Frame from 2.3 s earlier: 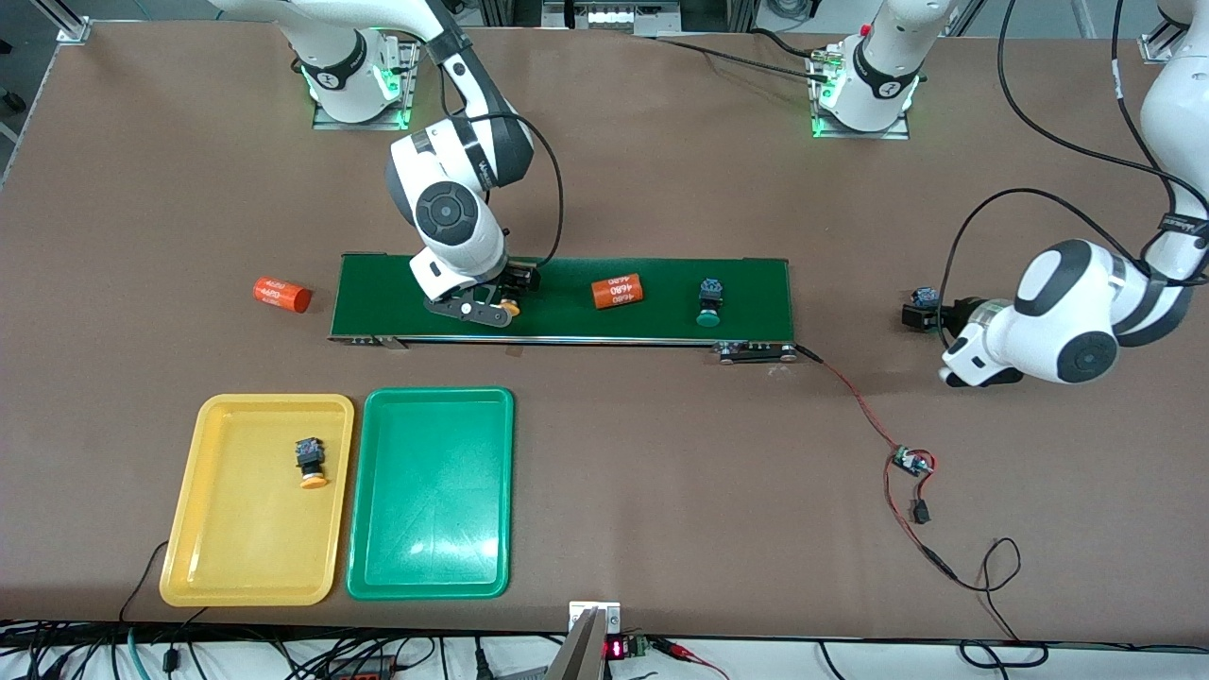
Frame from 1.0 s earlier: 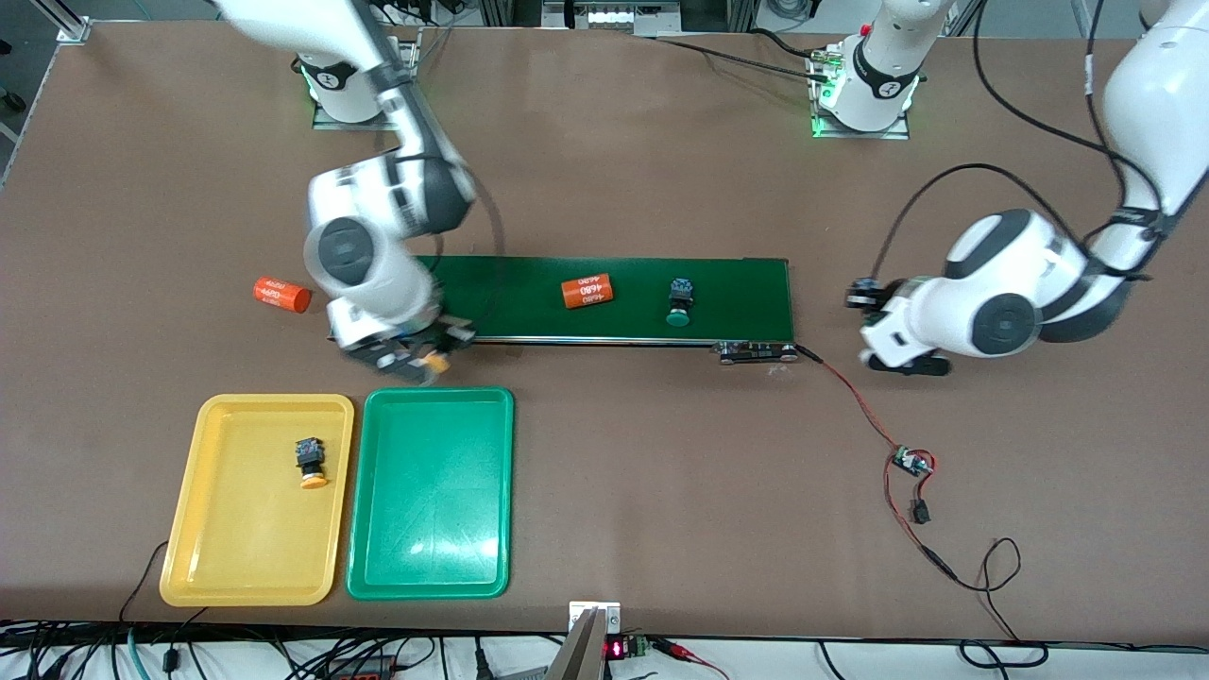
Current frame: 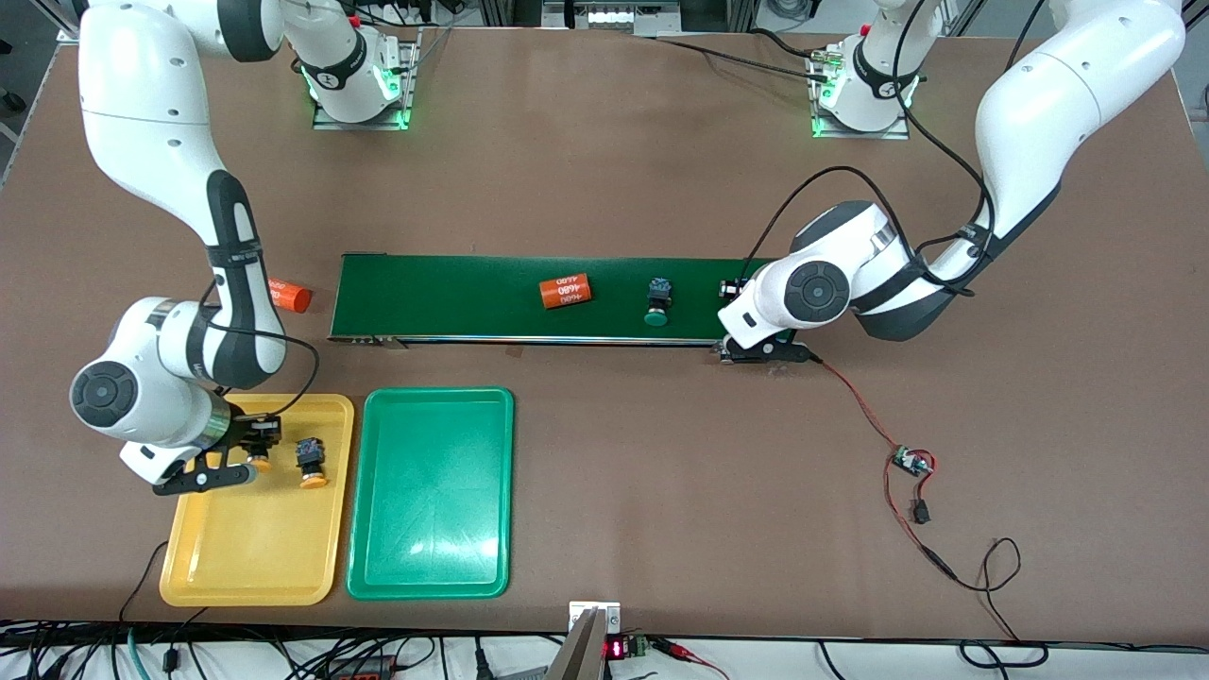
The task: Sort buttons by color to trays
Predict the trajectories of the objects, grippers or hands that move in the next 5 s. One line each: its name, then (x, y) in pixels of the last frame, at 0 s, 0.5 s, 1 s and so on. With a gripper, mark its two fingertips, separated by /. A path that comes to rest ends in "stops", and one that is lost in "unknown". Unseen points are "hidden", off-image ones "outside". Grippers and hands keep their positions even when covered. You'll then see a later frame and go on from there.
green push button: (657, 302) (646, 302) (635, 302) (626, 302) (614, 302) (603, 301) (591, 300) (579, 300) (568, 300) (557, 300) hidden
green push button: (731, 298) (727, 302) (718, 302) (707, 302) (695, 302) (684, 302) (672, 302) (660, 302) (649, 301) (638, 301) (627, 300)
orange cylinder with white lettering: (565, 291) (554, 291) (543, 291) (533, 291) (520, 291) (508, 291) (497, 291) (491, 291) hidden hidden hidden
robot's left gripper: (732, 292)/(767, 296) (776, 288)/(835, 291) (849, 321)/(913, 318) (934, 323)/(1001, 335) (982, 303)/(1056, 318) (1006, 287)/(1086, 293) (1029, 276)/(1109, 279) (1019, 256)/(1100, 260) (1022, 256)/(1102, 261) (1017, 260)/(1098, 265) (1013, 260)/(1094, 266)
robot's right gripper: (249, 440)/(272, 437) (246, 455)/(286, 448) (242, 446)/(297, 439) (262, 415)/(321, 409) (233, 376)/(295, 373) (245, 363)/(306, 363) (281, 355)/(342, 357) (287, 350)/(348, 352) (336, 319)/(396, 321) (422, 287)/(480, 294) (490, 291)/(544, 302)

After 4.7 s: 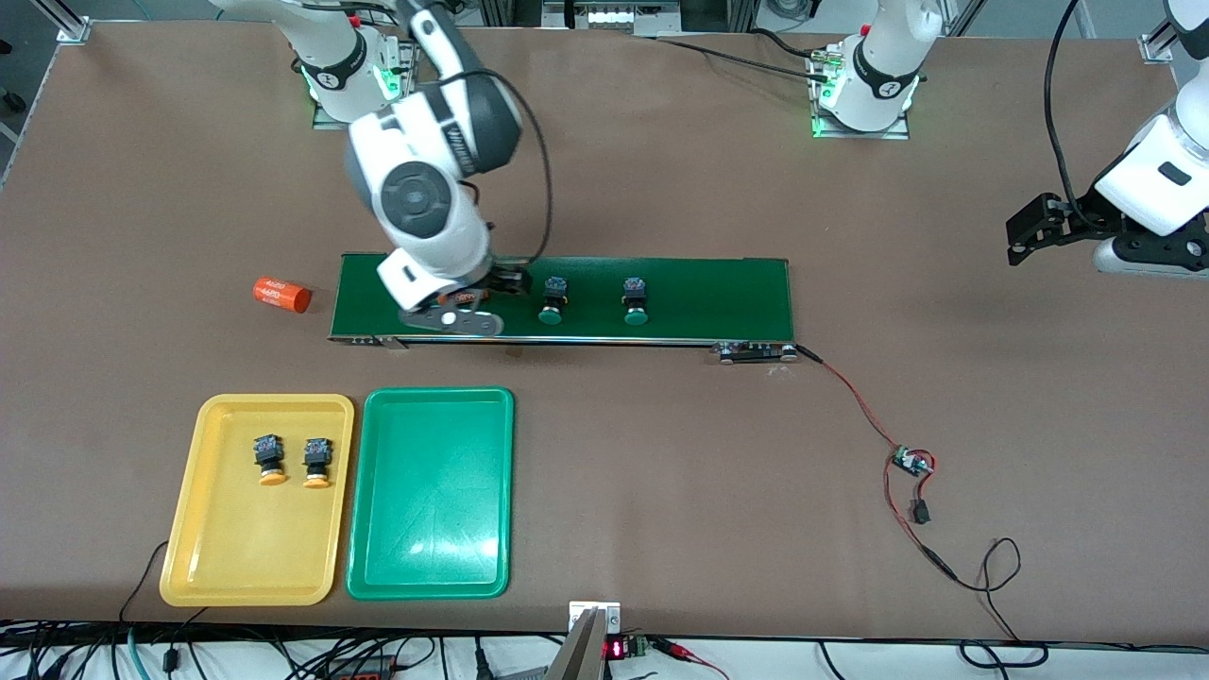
green push button: (553, 300) hidden hidden hidden hidden (436, 431) (426, 449) (417, 465) stops
green push button: (635, 300) (623, 300) (612, 300) (601, 300) (591, 300) (580, 300) (569, 300) (558, 300) (546, 300) (538, 300) hidden
orange cylinder with white lettering: hidden (446, 289) (438, 289) (429, 291) hidden hidden hidden (384, 297) (373, 299) (362, 302) (351, 306)
robot's right gripper: (453, 283)/(510, 292) (494, 298)/(547, 308) (507, 302)/(558, 311) (520, 305)/(544, 310) (502, 336)/(524, 342) (418, 420)/(440, 426) (428, 460)/(450, 463) (389, 476)/(431, 478) (414, 408)/(472, 408) (457, 327)/(513, 330) (484, 290)/(539, 291)

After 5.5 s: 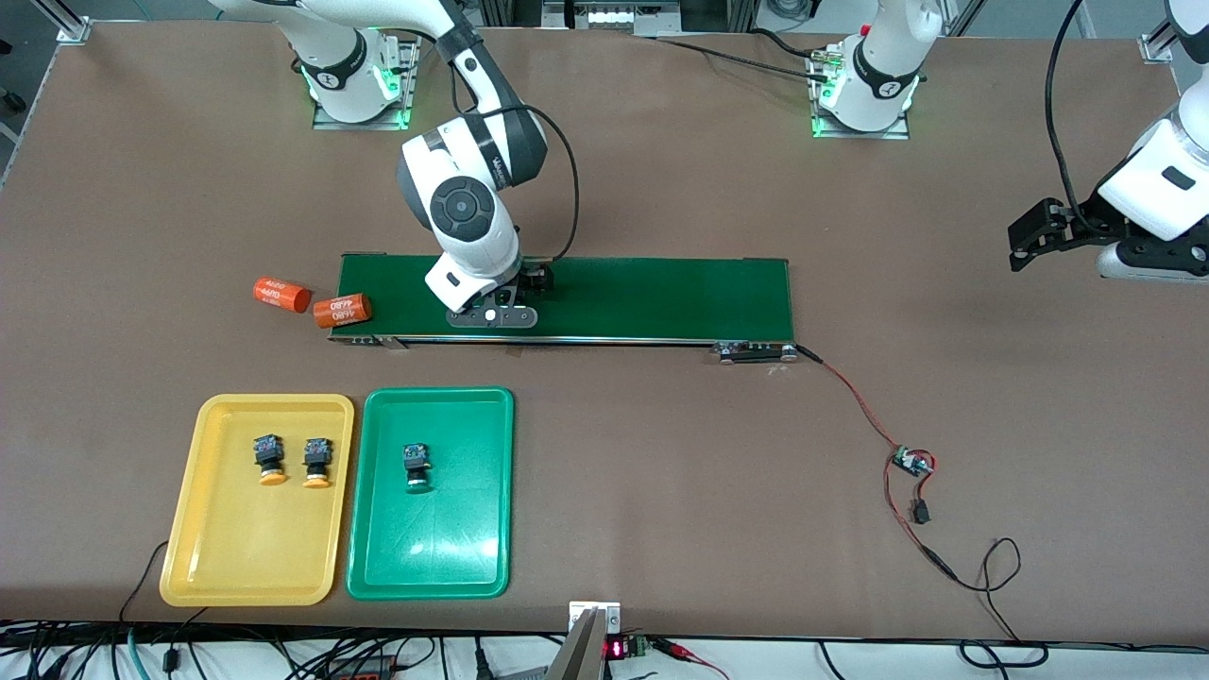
green push button: hidden hidden hidden hidden hidden (459, 438) hidden (461, 485) stops
orange cylinder with white lettering: (342, 310) (329, 312) (281, 343) (278, 342) (278, 340) (278, 340) (278, 340) (278, 340) hidden hidden (278, 340)
robot's right gripper: (482, 289)/(534, 290) (478, 291)/(528, 292) (490, 294)/(512, 295) (480, 333)/(504, 335) (463, 398)/(486, 401) (446, 460)/(469, 462) (442, 472)/(474, 475) (410, 454)/(466, 461) (341, 418)/(403, 429) (191, 376)/(259, 387) (56, 275)/(133, 279)

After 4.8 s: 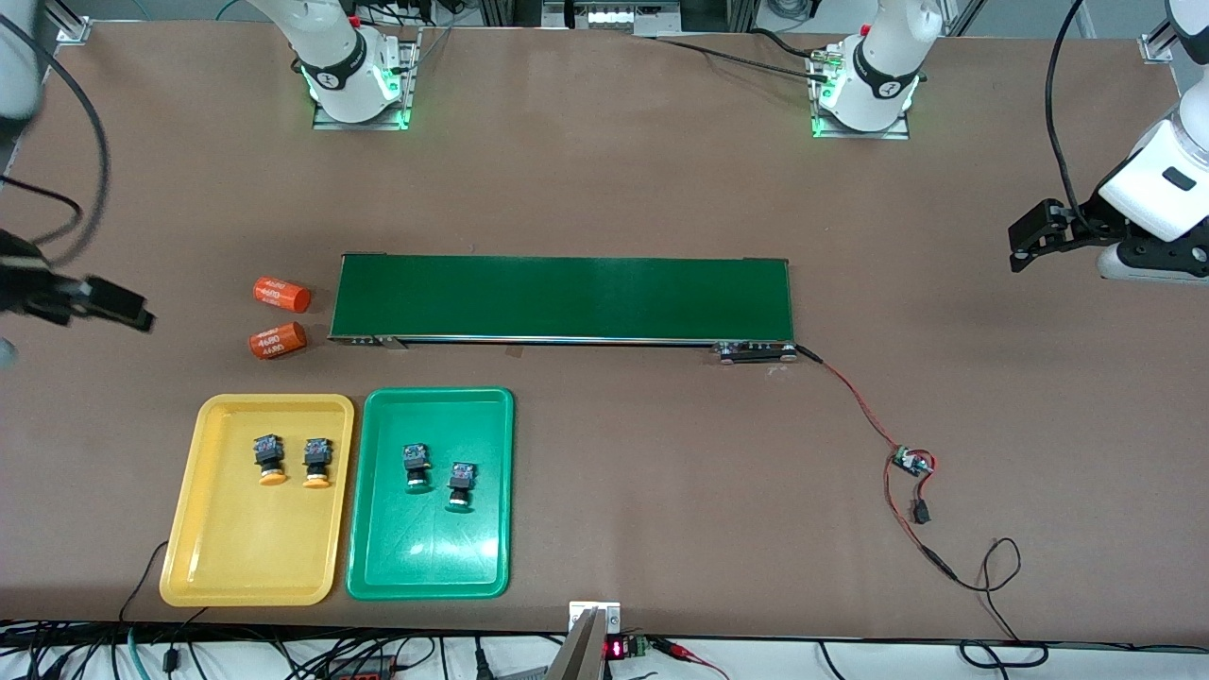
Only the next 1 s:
robot's right gripper: (71, 315)/(146, 321) (65, 256)/(140, 260) (63, 217)/(139, 217)

